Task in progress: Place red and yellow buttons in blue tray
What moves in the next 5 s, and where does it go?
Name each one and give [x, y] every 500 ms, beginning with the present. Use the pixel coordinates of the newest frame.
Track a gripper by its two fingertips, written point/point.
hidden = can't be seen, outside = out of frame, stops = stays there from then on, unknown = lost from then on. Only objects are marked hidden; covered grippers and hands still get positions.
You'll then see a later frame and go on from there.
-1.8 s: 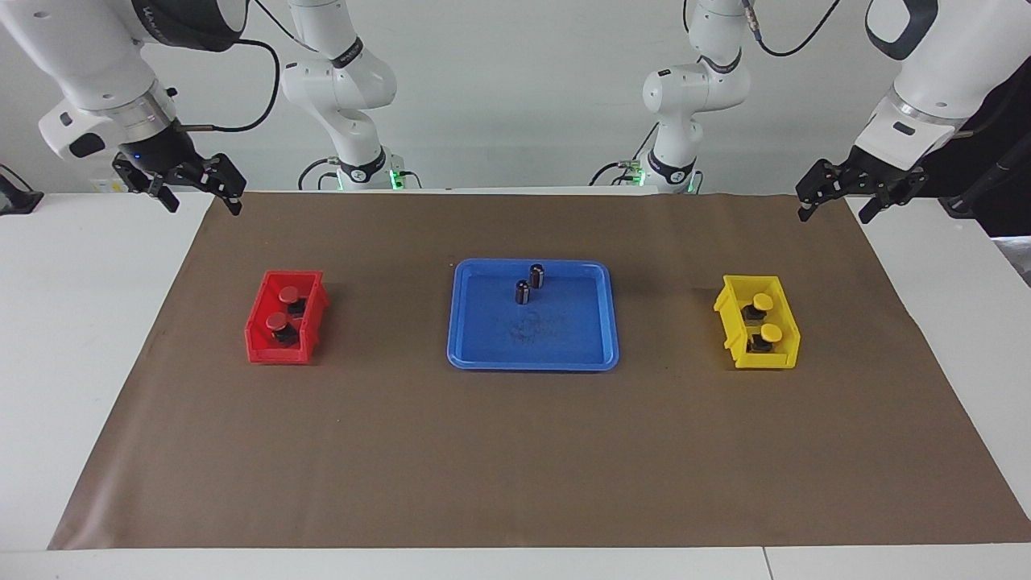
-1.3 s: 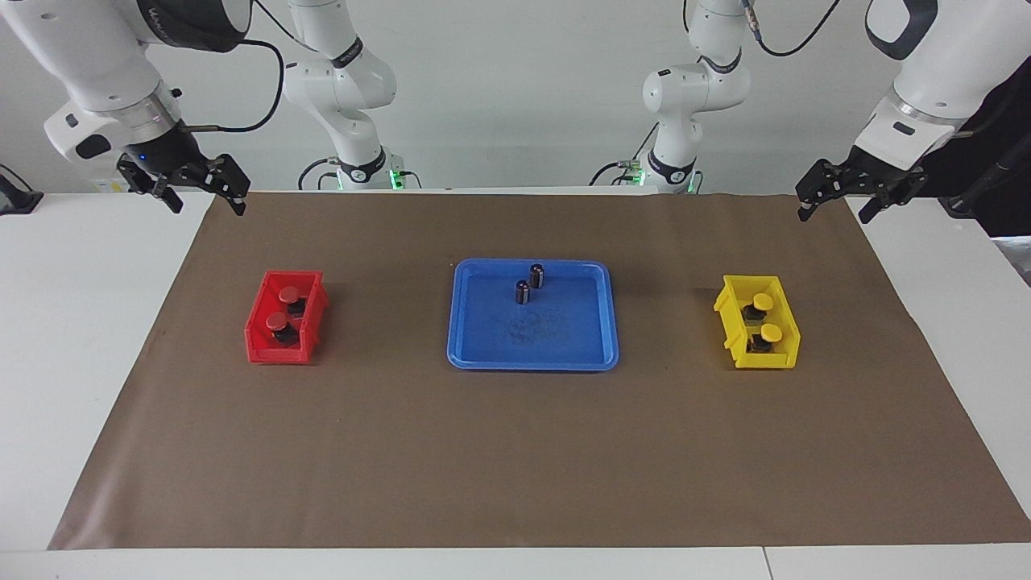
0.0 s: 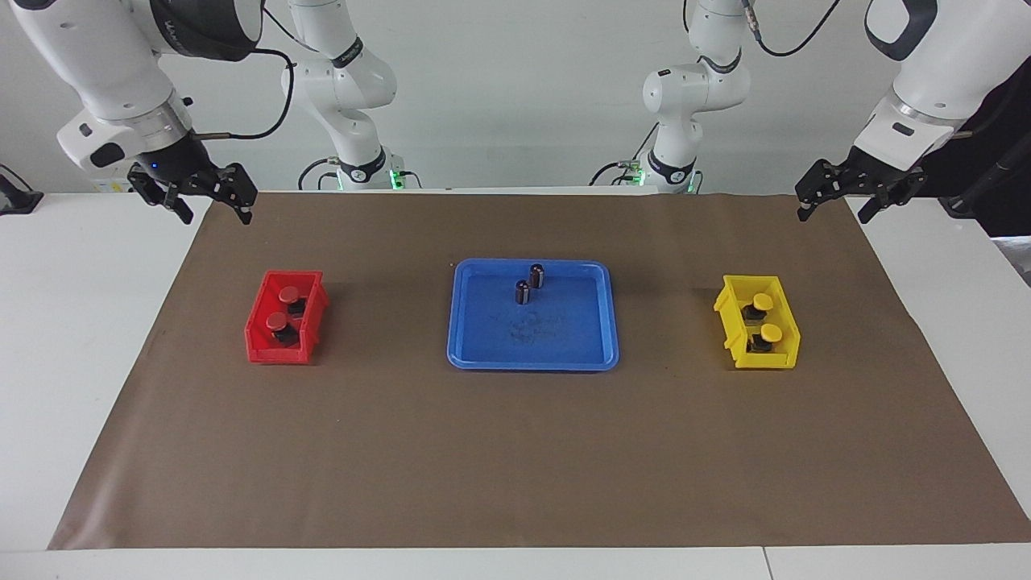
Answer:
red push button: [280, 327] [280, 327] [280, 327] [280, 327] [280, 327] [280, 327] [276, 326] [292, 319] [433, 320] [524, 323] [524, 325]
robot's right gripper: [189, 218]/[245, 219] [235, 286]/[272, 284] [258, 314]/[288, 313] [253, 319]/[284, 317] [258, 324]/[287, 322] [262, 326]/[291, 324] [265, 329]/[286, 326] [265, 314]/[289, 310] [467, 308]/[489, 308] [512, 324]/[532, 325] [511, 324]/[534, 326]

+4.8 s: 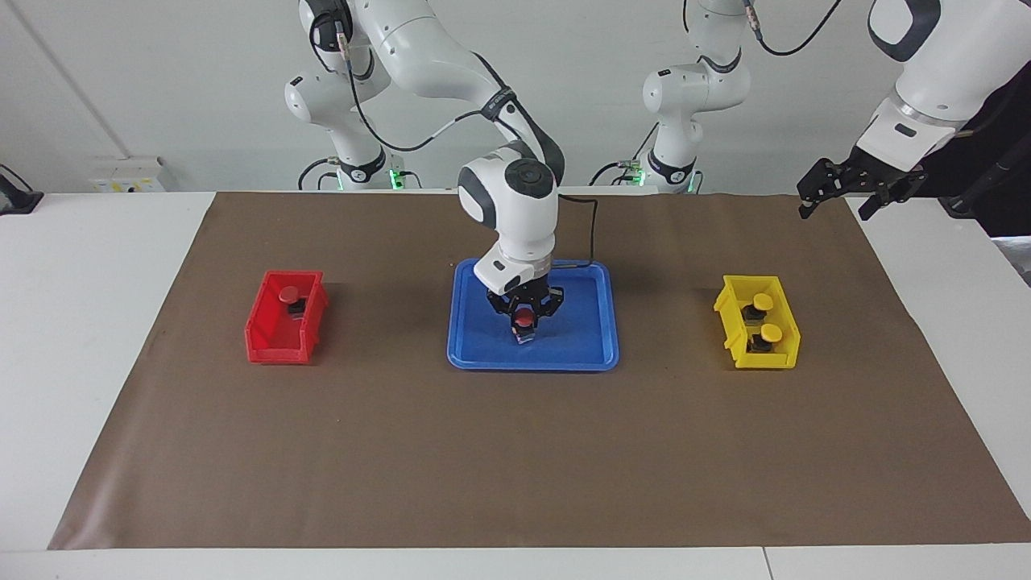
red push button: [293, 300] [293, 300] [293, 300] [293, 300] [293, 300] [293, 300] [292, 300] [282, 296] [277, 289] [319, 286] [397, 298]
yellow push button: [765, 338] [765, 338] [765, 338] [765, 338] [765, 338] [765, 338] [742, 323] [656, 307] [584, 318] [577, 325] [577, 325]
robot's left gripper: [807, 214]/[863, 215] [803, 214]/[859, 216] [790, 278]/[839, 277] [768, 328]/[807, 327] [763, 331]/[799, 330] [758, 334]/[786, 333] [769, 316]/[789, 316] [606, 297]/[626, 293] [572, 317]/[589, 313] [573, 319]/[608, 308] [738, 291]/[789, 285]
robot's right gripper: [514, 324]/[533, 325] [481, 331]/[523, 337] [314, 290]/[365, 290] [268, 278]/[305, 274] [267, 294]/[299, 291] [269, 297]/[299, 294] [274, 299]/[300, 296] [276, 297]/[296, 294] [254, 286]/[276, 282] [289, 275]/[313, 271] [417, 285]/[440, 285]

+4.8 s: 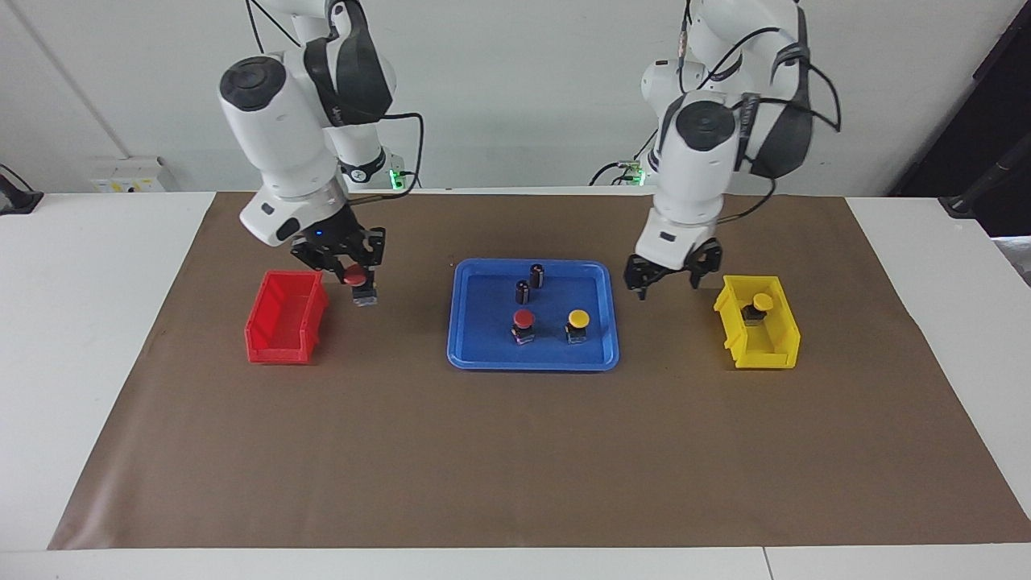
red push button: [359, 285] [444, 313] [477, 327] stops
yellow push button: [757, 308] [757, 308] [757, 308] [757, 308] [757, 308] [762, 301] [770, 293] [690, 293] [601, 300] [588, 301] [588, 301]
robot's left gripper: [645, 297]/[694, 286] [801, 298]/[852, 296] [767, 307]/[806, 305] [750, 297]/[786, 292] [753, 301]/[780, 297] [750, 305]/[776, 301] [763, 303]/[781, 300] [670, 285]/[689, 279] [589, 298]/[606, 293] [581, 303]/[599, 297] [597, 288]/[638, 276]
robot's right gripper: [344, 280]/[367, 278] [463, 307]/[484, 306] [466, 326]/[487, 326] [462, 327]/[490, 328] [387, 302]/[437, 307] [235, 217]/[289, 221] [174, 212]/[230, 216] stops

